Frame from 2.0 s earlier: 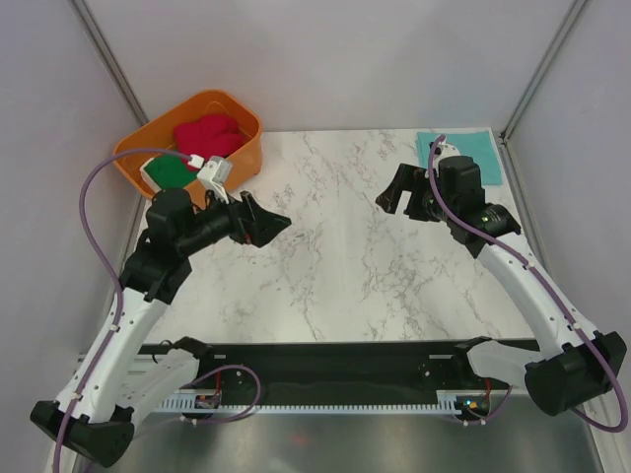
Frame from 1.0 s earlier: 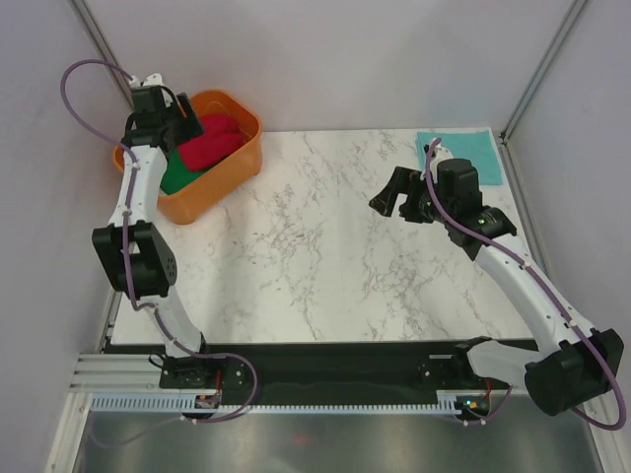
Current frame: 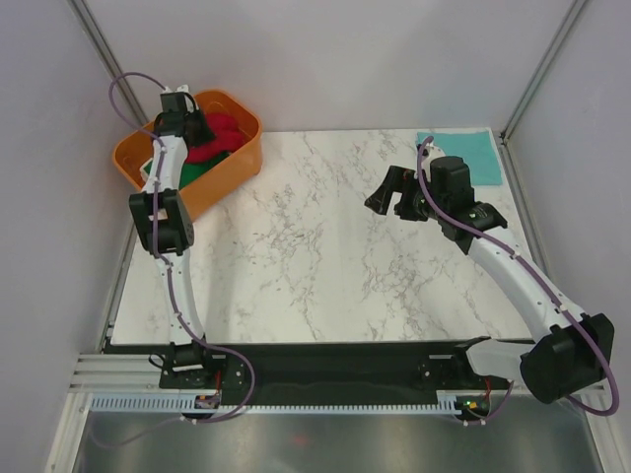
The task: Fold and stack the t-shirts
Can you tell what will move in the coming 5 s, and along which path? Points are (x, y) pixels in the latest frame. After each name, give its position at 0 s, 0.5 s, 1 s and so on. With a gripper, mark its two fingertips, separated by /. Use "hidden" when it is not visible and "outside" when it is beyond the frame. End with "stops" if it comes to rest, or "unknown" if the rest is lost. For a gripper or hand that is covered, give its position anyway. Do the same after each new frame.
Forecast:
red t-shirt: (211, 137) (251, 81) (323, 241) (326, 247) (326, 249) (330, 250) (340, 254) (341, 253) (349, 212) (350, 253) (351, 253)
robot's left gripper: (216, 136)/(216, 136) (237, 35)/(237, 35) (299, 206)/(312, 208) (281, 247)/(299, 247) (273, 269)/(291, 264) (272, 269)/(289, 264) (288, 265)/(299, 262) (302, 266)/(302, 266) (247, 178)/(247, 178) (260, 253)/(260, 253) (262, 244)/(262, 244)
robot's right gripper: (367, 202)/(393, 206) (369, 202)/(395, 206) (372, 211)/(398, 215) (368, 247)/(391, 253) (351, 273)/(371, 278) (369, 254)/(369, 254) (373, 242)/(373, 242) (382, 235)/(382, 235) (437, 175)/(437, 175) (387, 228)/(387, 228) (364, 190)/(381, 190)

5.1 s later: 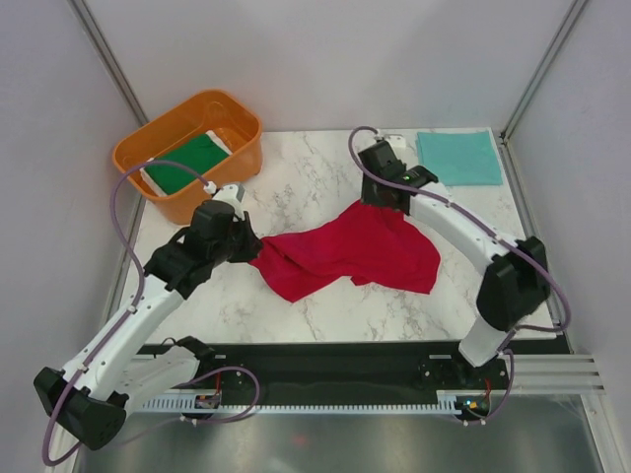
red t-shirt: (351, 252) (349, 250) (350, 251) (351, 252) (358, 260) (379, 283) (373, 281) stops
robot's left gripper: (261, 244)/(261, 244) (263, 246)/(263, 246) (265, 245)/(265, 245) (265, 244)/(265, 244) (246, 212)/(246, 212) (272, 251)/(272, 251) (261, 249)/(261, 249) (265, 247)/(265, 247) stops
robot's right gripper: (370, 197)/(387, 198) (429, 266)/(444, 274) (425, 285)/(438, 293) (434, 278)/(434, 278) (502, 202)/(502, 202) (424, 200)/(424, 200) (413, 203)/(426, 206) (438, 242)/(447, 247) (435, 240)/(442, 245) (433, 240)/(440, 245) (437, 245)/(437, 245)

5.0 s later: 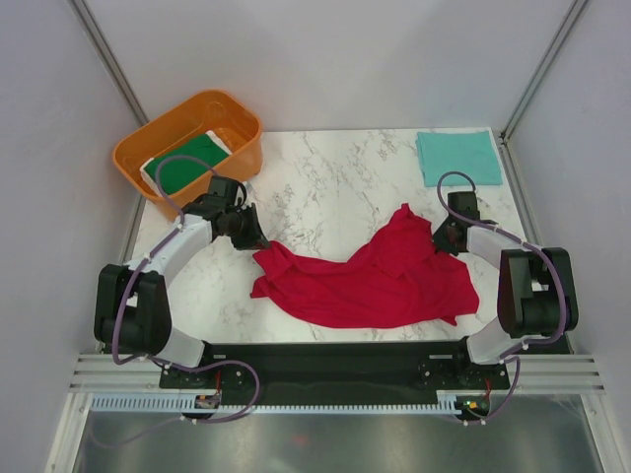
robot's left gripper: (269, 246)/(269, 246) (260, 219)/(275, 215) (273, 259)/(282, 258) (265, 268)/(274, 269) (264, 273)/(273, 275) (266, 268)/(272, 270) (269, 266)/(269, 266) (266, 264)/(268, 264) (264, 260)/(264, 260) (263, 259)/(274, 260) (260, 267)/(270, 268)
robot's right gripper: (437, 245)/(437, 245) (457, 231)/(457, 231) (453, 243)/(453, 243) (449, 242)/(449, 242) (444, 243)/(444, 243) (443, 243)/(443, 243) (444, 244)/(448, 246) (450, 243)/(450, 243) (451, 237)/(451, 237) (452, 230)/(452, 230) (451, 230)/(451, 230)

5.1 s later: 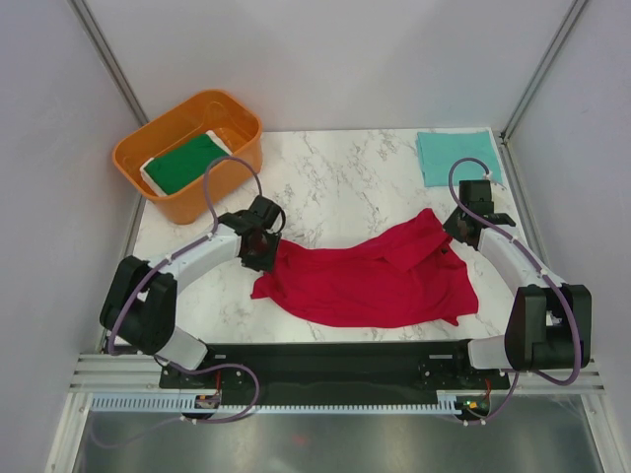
red t-shirt: (375, 278) (375, 278) (372, 275) (379, 265) (400, 244) (400, 245) (369, 199) (390, 173) (406, 263) (370, 278) (341, 256)
robot's left gripper: (260, 269)/(270, 271) (264, 270)/(273, 272) (261, 256)/(261, 256) (240, 184)/(240, 184) (177, 152)/(177, 152) (221, 145)/(221, 145) (241, 114)/(241, 114) (194, 148)/(194, 148) (185, 186)/(185, 186) (251, 199)/(251, 199) (244, 189)/(244, 189)
robot's right gripper: (451, 230)/(451, 230) (450, 230)/(450, 230) (452, 229)/(452, 229) (484, 151)/(484, 151) (607, 149)/(607, 149) (573, 111)/(573, 111) (517, 68)/(517, 68) (598, 104)/(598, 104) outside (460, 155)/(460, 155) (406, 144)/(406, 144)

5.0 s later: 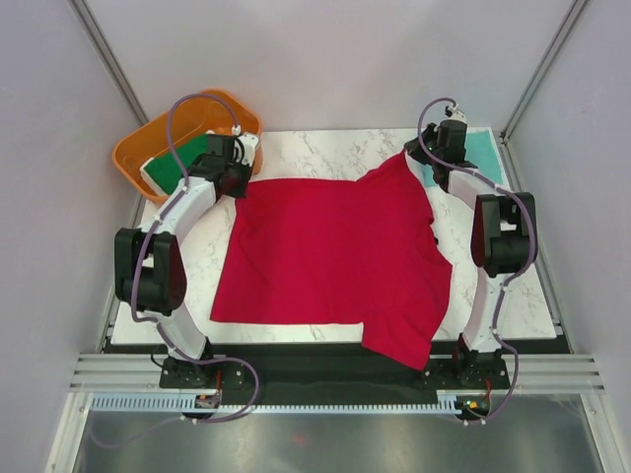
red t-shirt: (341, 256) (339, 254) (335, 249) (344, 228) (372, 186) (388, 232) (351, 249) (338, 233) (333, 227) (321, 205) (346, 205)
robot's left gripper: (244, 190)/(244, 190) (231, 177)/(231, 177) (217, 167)/(217, 167) (215, 160)/(215, 160) (191, 146)/(191, 146) (179, 147)/(179, 147) (235, 163)/(235, 163) (238, 168)/(238, 168) (233, 152)/(233, 152) (203, 129)/(203, 129) (148, 128)/(148, 128)
robot's right gripper: (408, 145)/(408, 145) (380, 134)/(380, 134) (374, 133)/(374, 133) (425, 107)/(425, 107) (545, 110)/(545, 110) (614, 102)/(614, 102) (437, 118)/(437, 118) (400, 132)/(400, 132) (411, 122)/(411, 122) (447, 106)/(447, 106) outside

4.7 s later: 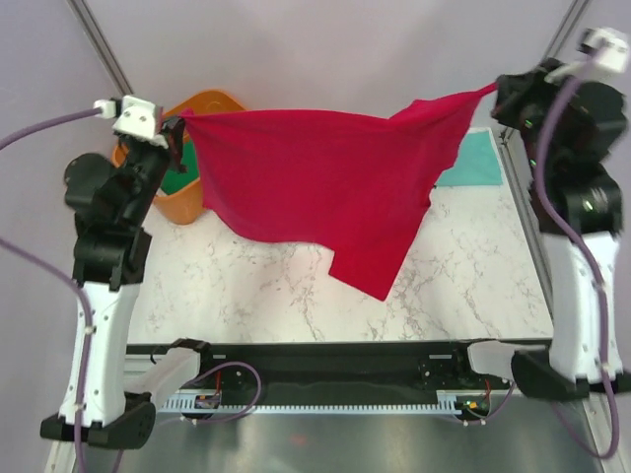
red t-shirt: (328, 179) (361, 228) (361, 251) (339, 256) (329, 256) (328, 257) (327, 264) (326, 268) stops
robot's left gripper: (183, 113)/(183, 113) (114, 137)/(114, 137) (202, 137)/(202, 137) (237, 184)/(237, 184) (235, 169)/(235, 169) (233, 175)/(233, 175) (224, 186)/(224, 186) (223, 198)/(223, 198) (222, 206)/(222, 206) (220, 213)/(221, 213) (215, 215)/(222, 218)
robot's right gripper: (505, 76)/(505, 76) outside (486, 129)/(486, 129) (418, 164)/(418, 164) (411, 146)/(411, 146) (427, 166)/(427, 166) (431, 202)/(431, 202) (431, 231)/(431, 231) (433, 238)/(433, 238) (430, 249)/(430, 249) (425, 254)/(429, 256)

